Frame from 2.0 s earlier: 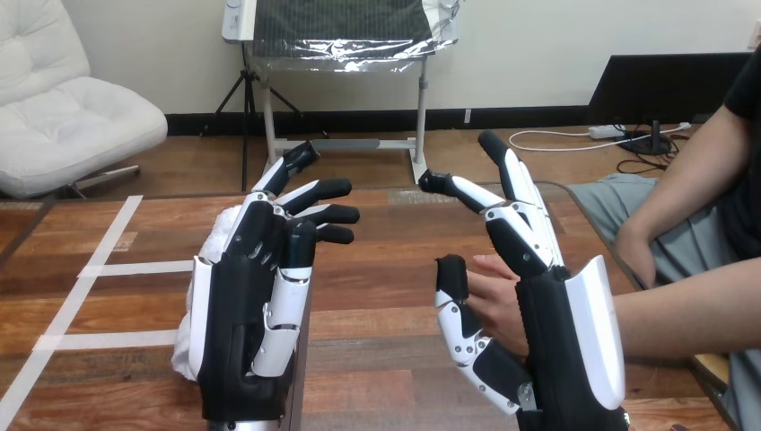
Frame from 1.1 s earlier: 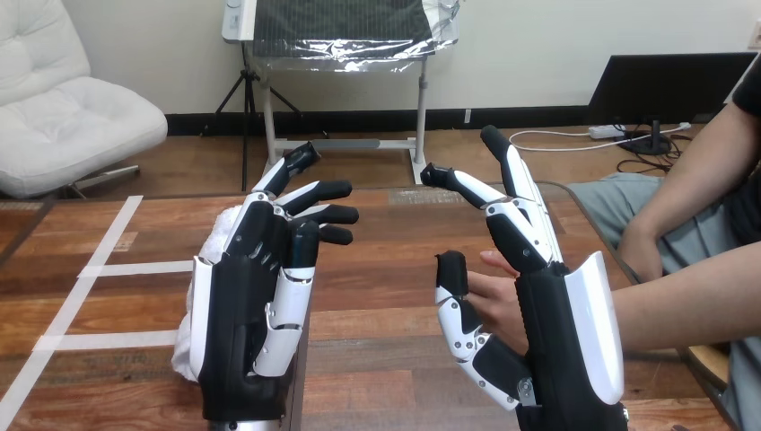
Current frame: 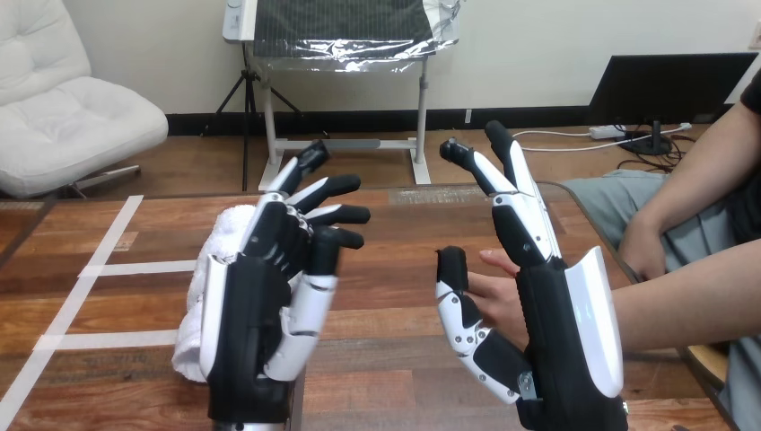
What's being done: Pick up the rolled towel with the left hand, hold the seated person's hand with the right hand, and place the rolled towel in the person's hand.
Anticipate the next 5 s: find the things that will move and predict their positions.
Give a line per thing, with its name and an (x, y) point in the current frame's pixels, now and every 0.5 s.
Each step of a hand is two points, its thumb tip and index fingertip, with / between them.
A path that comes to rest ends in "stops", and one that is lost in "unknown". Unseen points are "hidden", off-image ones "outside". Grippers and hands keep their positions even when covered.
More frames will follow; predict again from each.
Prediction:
left robot hand: (331, 229)/(325, 148) (342, 243)/(299, 152) (335, 252)/(268, 157) (331, 252)/(251, 154) (323, 234)/(239, 142) (325, 216)/(239, 124) (331, 216)/(242, 126) (331, 218)/(235, 136) (330, 220)/(225, 147) (322, 217)/(214, 158) (313, 221)/(205, 177)
right robot hand: (451, 249)/(442, 148) (456, 245)/(449, 142) (460, 243)/(457, 138) (459, 245)/(468, 132) (461, 244)/(489, 121) (457, 247)/(486, 123) (454, 247)/(484, 122) (452, 247)/(479, 124) (449, 248)/(472, 127) (446, 251)/(466, 132) (449, 251)/(467, 132)

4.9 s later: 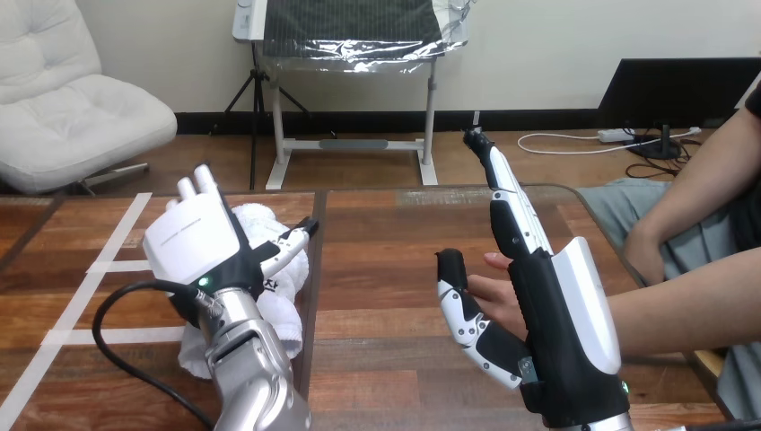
rolled white towel: (250, 292) (250, 292) (250, 292) (250, 292) (251, 291) (254, 291) (256, 290) (259, 290) (261, 293) (265, 297) (269, 299)
left robot hand: (315, 220)/(207, 173) (304, 226)/(199, 193) (297, 236)/(191, 207) (298, 246)/(198, 225) (301, 253)/(206, 238) (308, 255)/(214, 244) (315, 256)/(223, 249) (319, 259)/(230, 253) (318, 265)/(235, 254) (315, 274)/(243, 252) (310, 286)/(251, 248)
right robot hand: (449, 251)/(467, 132) (449, 251)/(466, 133) (447, 250)/(464, 133) (445, 254)/(459, 139) stops

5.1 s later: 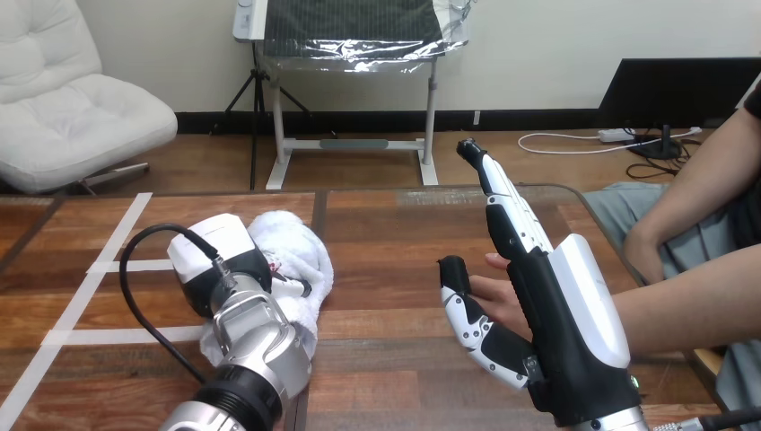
rolled white towel: (270, 299) (282, 294) (294, 290) (306, 289) (320, 289) (333, 277) (331, 248) (331, 224) (335, 225) (336, 225) (342, 225)
left robot hand: (309, 288)/(253, 248) (317, 287)/(264, 249) (324, 286)/(274, 250) (332, 285)/(284, 255) (342, 279)/(295, 256) (346, 267)/(300, 242) (341, 244)/(293, 220) (338, 225)/(288, 203) (344, 228)/(294, 204) (345, 229)/(295, 204) (352, 232)/(301, 205)
right robot hand: (451, 257)/(461, 143) (451, 260)/(459, 147) (452, 262)/(457, 152) (452, 267)/(456, 159) (453, 272)/(458, 165) (454, 274)/(462, 166) (467, 276)/(483, 165) (486, 279)/(509, 163) (534, 291)/(555, 167) (577, 314)/(584, 191) (603, 334)/(600, 217)

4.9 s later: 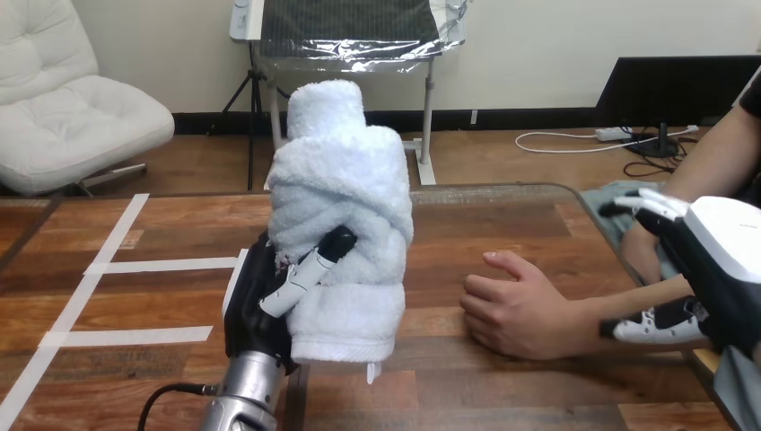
rolled white towel: (341, 225) (347, 226) (356, 224) (357, 226) (355, 225) (352, 224) (351, 224) (350, 225) stops
left robot hand: (351, 231)/(300, 205) (357, 236)/(306, 207) (364, 236)/(310, 205) (365, 238)/(311, 207) (363, 238)/(310, 207) (360, 237)/(308, 206) (358, 237)/(307, 206) (357, 237)/(306, 207) (356, 236)/(305, 207) (353, 234)/(303, 205) (350, 231)/(301, 204)
right robot hand: (601, 329)/(599, 211) (614, 354)/(601, 243) (616, 370)/(587, 269) (622, 381)/(583, 285) (626, 385)/(584, 292) (630, 388)/(585, 296) (633, 389)/(589, 300) (635, 388)/(595, 303) (636, 387)/(600, 306) (634, 390)/(603, 308) (633, 392)/(605, 310)

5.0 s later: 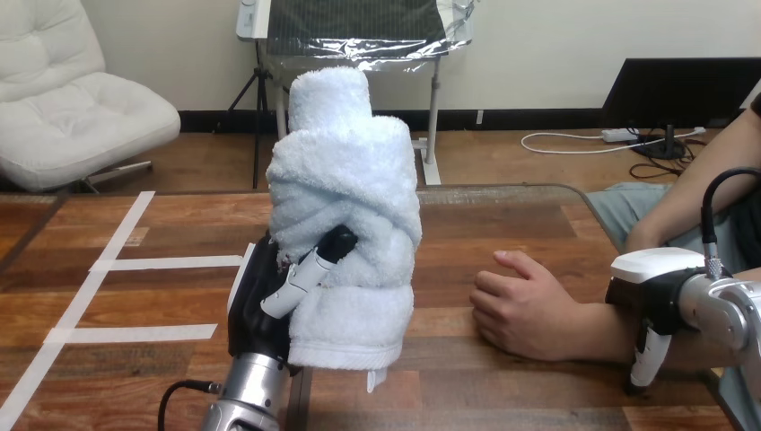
rolled white towel: (345, 221) (341, 218) (350, 241) (363, 269) (371, 271) (380, 274) (386, 270) (389, 264) (391, 265) (394, 261) (415, 252)
left robot hand: (350, 231)/(301, 204) (347, 227)/(297, 201) (359, 243)/(311, 218) (375, 263)/(329, 240) (386, 265)/(341, 240) (397, 267)/(352, 239) (405, 263)/(360, 233) (408, 257)/(362, 227) (410, 258)/(364, 229) (413, 254)/(366, 225) (433, 249)/(388, 218)
right robot hand: (633, 392)/(605, 310) (625, 386)/(603, 308) (623, 384)/(604, 305) (622, 383)/(606, 301) (618, 374)/(606, 292) (615, 364)/(606, 283) (610, 353)/(605, 272) (606, 341)/(603, 260) (601, 330)/(599, 248) stops
human hand on the left: (495, 255)/(474, 283) (494, 255)/(473, 281) (491, 257)/(467, 278) (489, 261)/(460, 275) (482, 250)/(459, 250) (475, 240)/(457, 226) (470, 230)/(453, 205) (467, 221)/(444, 190) (460, 215)/(434, 180) (459, 214)/(424, 180) (459, 215)/(420, 183)

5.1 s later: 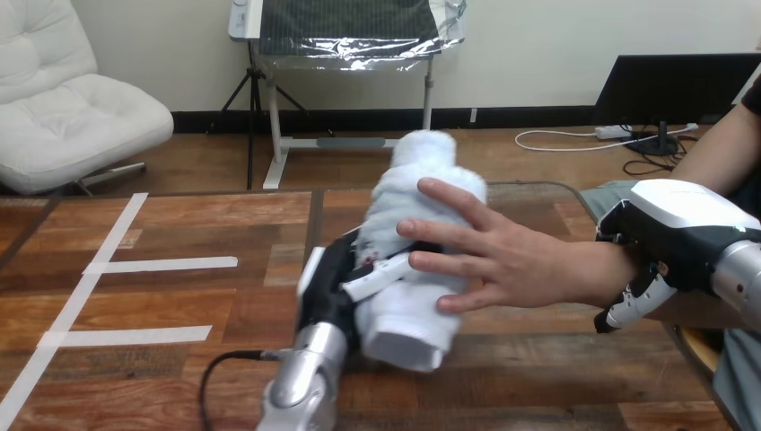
rolled white towel: (420, 250) (439, 243) (446, 246) (448, 249) (451, 251) (452, 252) (461, 251) (477, 243) (489, 234) (499, 226) (502, 226)
left robot hand: (438, 248)/(392, 217) (454, 243)/(411, 210) (461, 246)/(417, 212) (465, 248)/(420, 214) (468, 249)/(422, 215) (470, 249)/(424, 216) (476, 244)/(434, 217) (483, 233)/(448, 213) (488, 223)/(459, 208) (493, 216)/(469, 204) (495, 221)/(470, 204)
right robot hand: (599, 326)/(598, 244) (601, 326)/(601, 243) (603, 331)/(603, 248) (605, 335)/(605, 251) (606, 338)/(606, 255) (607, 340)/(606, 255) (608, 340)/(603, 253) (605, 336)/(596, 241) (600, 329)/(591, 225) (595, 324)/(586, 212) (590, 326)/(587, 210)
human hand on the left: (459, 215)/(419, 183) (465, 212)/(428, 180) (473, 212)/(439, 183) (477, 214)/(442, 186) (482, 217)/(446, 189) (483, 217)/(447, 189) (489, 214)/(455, 185) (502, 203)/(468, 174) (516, 193)/(483, 162) (529, 185)/(495, 153) (531, 185)/(498, 153)

